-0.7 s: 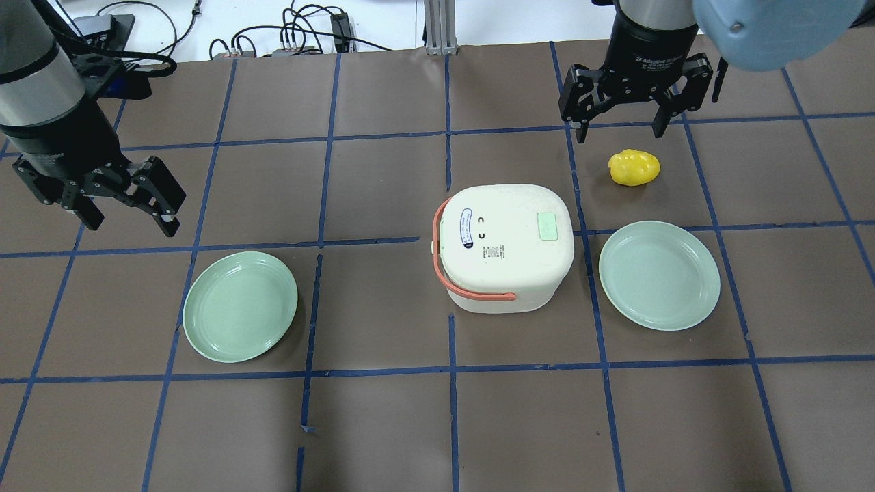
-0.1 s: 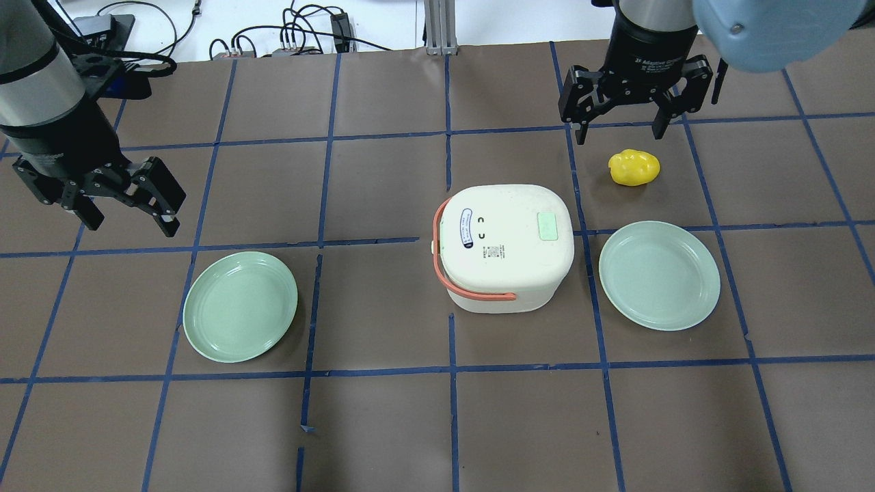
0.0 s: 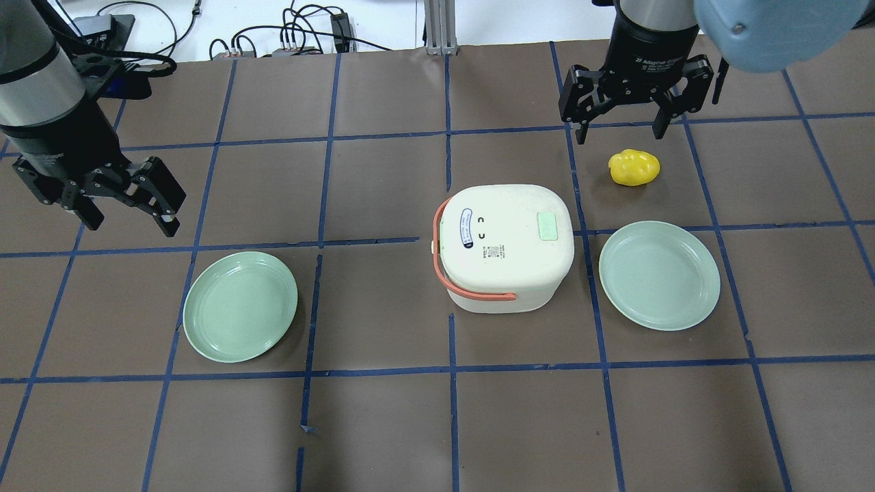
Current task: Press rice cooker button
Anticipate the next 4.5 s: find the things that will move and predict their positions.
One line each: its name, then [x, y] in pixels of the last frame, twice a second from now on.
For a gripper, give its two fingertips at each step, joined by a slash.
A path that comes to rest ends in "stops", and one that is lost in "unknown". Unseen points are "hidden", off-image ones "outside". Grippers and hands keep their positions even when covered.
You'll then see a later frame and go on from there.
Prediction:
white rice cooker lid: [506, 232] [506, 232] [506, 232] [506, 232] [506, 232] [506, 232] [506, 232] [489, 223] [466, 209] [453, 201]
robot's right gripper: [564, 142]/[631, 135] [544, 147]/[612, 143] [508, 162]/[562, 163] [529, 191]/[533, 191] [528, 200]/[532, 199] [530, 209]/[533, 209] [533, 223]/[536, 223] [536, 204]/[542, 204] [562, 134]/[606, 132] [573, 121]/[639, 117]

